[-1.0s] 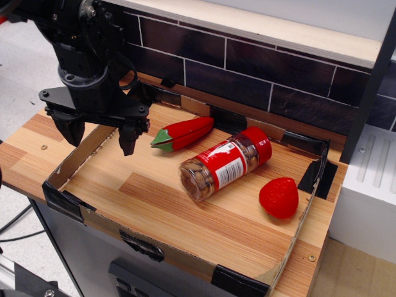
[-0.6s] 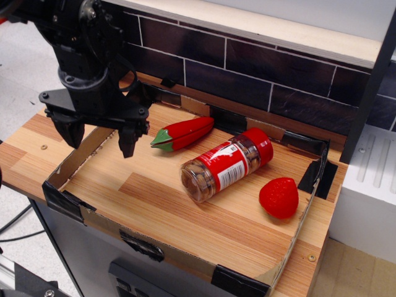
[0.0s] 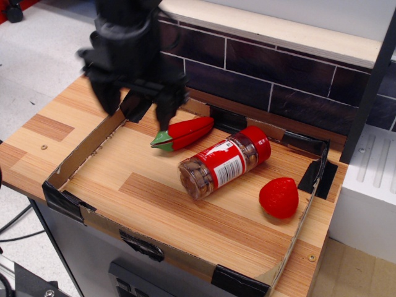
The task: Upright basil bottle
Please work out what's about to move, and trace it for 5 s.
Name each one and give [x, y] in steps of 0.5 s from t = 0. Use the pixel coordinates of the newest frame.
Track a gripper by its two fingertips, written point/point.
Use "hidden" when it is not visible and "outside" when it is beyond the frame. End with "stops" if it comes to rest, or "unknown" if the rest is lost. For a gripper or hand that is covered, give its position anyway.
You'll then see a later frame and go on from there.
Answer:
red-capped spice bottle: [224, 163] [227, 165] [225, 164] [226, 164] [226, 165] [224, 165] [222, 166] [218, 153] [207, 131] [217, 125] [228, 127]
black robot gripper: [111, 114]/[164, 129] [186, 102]/[234, 122] [226, 100]/[267, 125] [236, 116]/[273, 144] [235, 132]/[271, 159] [233, 137]/[268, 166] [232, 139]/[266, 167] [227, 120]/[265, 148] [213, 97]/[251, 121] [221, 91]/[255, 112] [227, 92]/[258, 110]

